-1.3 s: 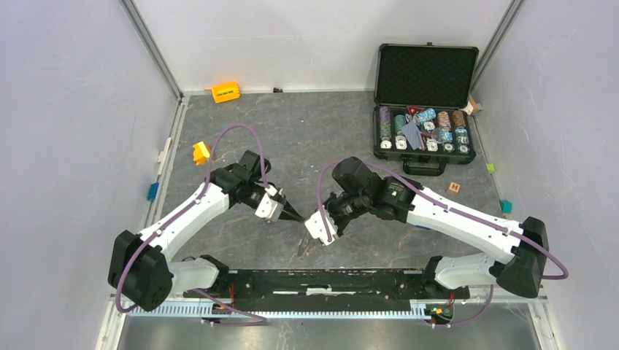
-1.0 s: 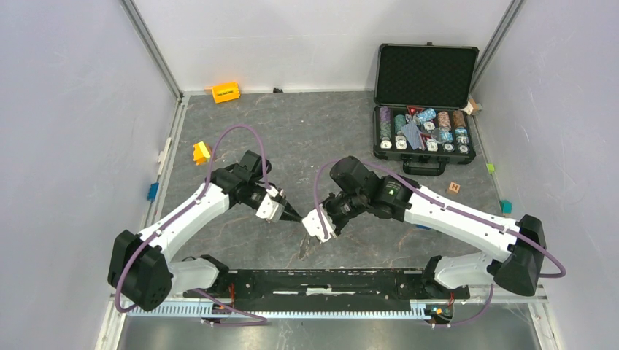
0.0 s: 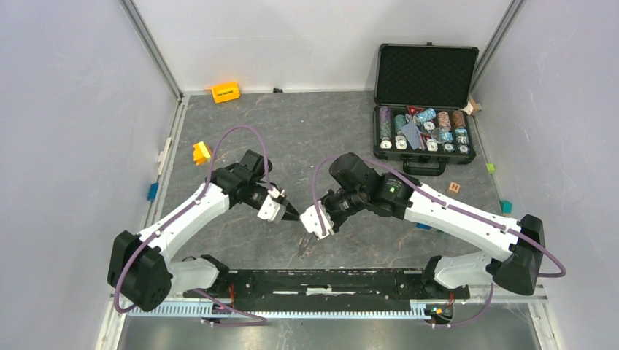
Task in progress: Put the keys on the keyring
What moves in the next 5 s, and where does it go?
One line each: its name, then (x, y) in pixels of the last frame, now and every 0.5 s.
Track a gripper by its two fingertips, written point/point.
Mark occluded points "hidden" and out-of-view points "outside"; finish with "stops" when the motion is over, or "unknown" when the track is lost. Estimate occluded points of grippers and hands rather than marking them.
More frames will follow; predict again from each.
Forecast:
robot's right gripper: (308, 221)/(308, 221) (305, 218)/(305, 218) (304, 217)/(304, 217) (305, 217)/(305, 217) (305, 215)/(305, 215) (305, 213)/(305, 213) (306, 210)/(306, 210) stops

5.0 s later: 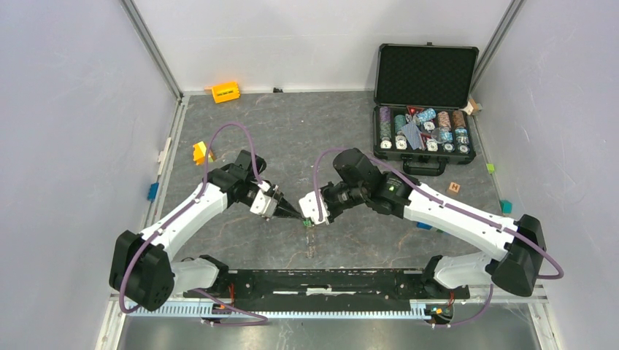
large metal keyring: (310, 236) (308, 238) (307, 237) (305, 236) (303, 236) (298, 231) (291, 221) (285, 211) stops
key with blue tag: hidden (310, 217) (309, 220) (307, 247) (304, 272) (303, 284) stops
key with green tag: (308, 223) (309, 224) (308, 225) (308, 226) (310, 229) (307, 226) (300, 218) (293, 209) stops
robot's left gripper: (306, 220)/(306, 220) (306, 222)/(306, 222) (305, 221)/(305, 221) (304, 219)/(304, 219) (301, 226)/(301, 226) (290, 205)/(290, 205) (284, 198)/(284, 198) stops
robot's right gripper: (305, 210)/(304, 206) (312, 205)/(311, 200) (320, 201)/(319, 197) (315, 213)/(313, 207) (315, 216)/(313, 210) (327, 256)/(323, 249) (311, 275)/(305, 267) (311, 285)/(304, 277) (306, 280)/(305, 278) (307, 276)/(307, 276) (311, 278)/(305, 270)

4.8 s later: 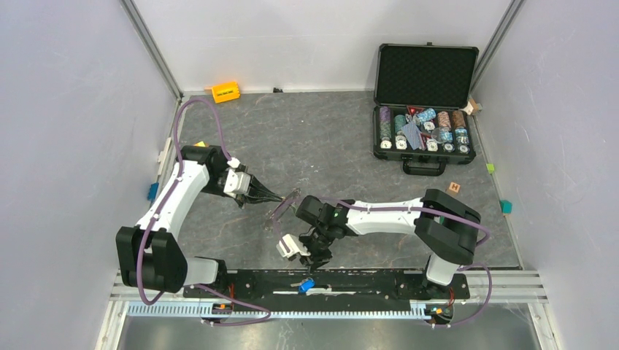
robot's right gripper: (309, 272)/(306, 267) (314, 284)/(308, 277) (312, 284)/(308, 277) (310, 280)/(308, 278) (308, 278)/(308, 278) (309, 270)/(308, 268) (309, 282)/(305, 276) (307, 284)/(303, 278) (307, 283)/(305, 281) (307, 281)/(307, 281) (312, 251)/(312, 251)

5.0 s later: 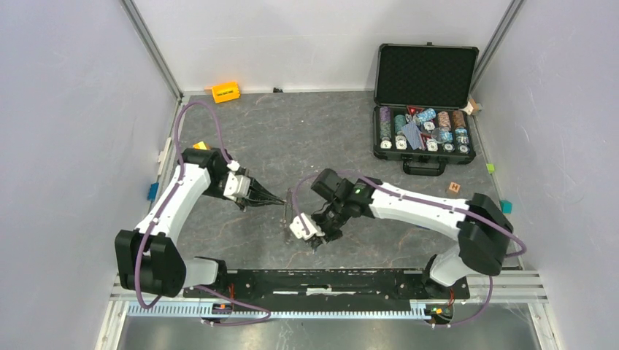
large metal keyring: (288, 215) (289, 225) (297, 234) (303, 230) (303, 235) (297, 240) (300, 240) (303, 240) (297, 242) stops
key with blue tag: hidden (316, 210) (314, 197) (314, 201) (309, 207) hidden hidden hidden hidden hidden hidden
key with green tag: hidden (292, 213) (315, 239) (320, 230) (306, 228) (300, 230) (314, 238) hidden (300, 234) stops
robot's left gripper: (284, 202)/(284, 202) (290, 209)/(290, 209) (296, 219)/(296, 219) (299, 219)/(299, 219) (300, 225)/(300, 225) stops
robot's right gripper: (312, 247)/(312, 247) (315, 204)/(315, 204) (310, 195)/(310, 195) (311, 198)/(311, 198) (307, 203)/(307, 203) (311, 214)/(311, 214) (310, 224)/(310, 224) stops

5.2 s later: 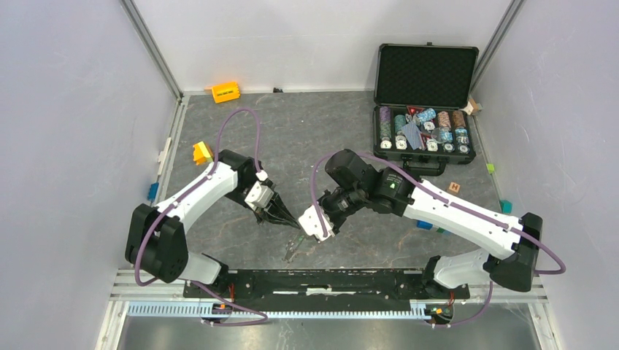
key with green tag: (301, 239) hidden hidden hidden hidden hidden hidden hidden (303, 234) (304, 230) (306, 226)
robot's left gripper: (301, 227)/(301, 227) (301, 228)/(301, 228) (300, 231)/(300, 231) (300, 234)/(300, 234) (300, 234)/(300, 234) (300, 233)/(300, 233) (300, 233)/(300, 233) (299, 234)/(299, 234) (299, 231)/(299, 231) (297, 223)/(297, 223) (295, 215)/(295, 215)
robot's right gripper: (305, 225)/(305, 225) (304, 225)/(304, 225) (302, 227)/(302, 227) (300, 227)/(300, 227) (301, 226)/(301, 226) (300, 226)/(300, 226) (299, 226)/(299, 226) (299, 225)/(299, 225) (298, 223)/(298, 223) (296, 216)/(296, 216) (295, 207)/(295, 207)

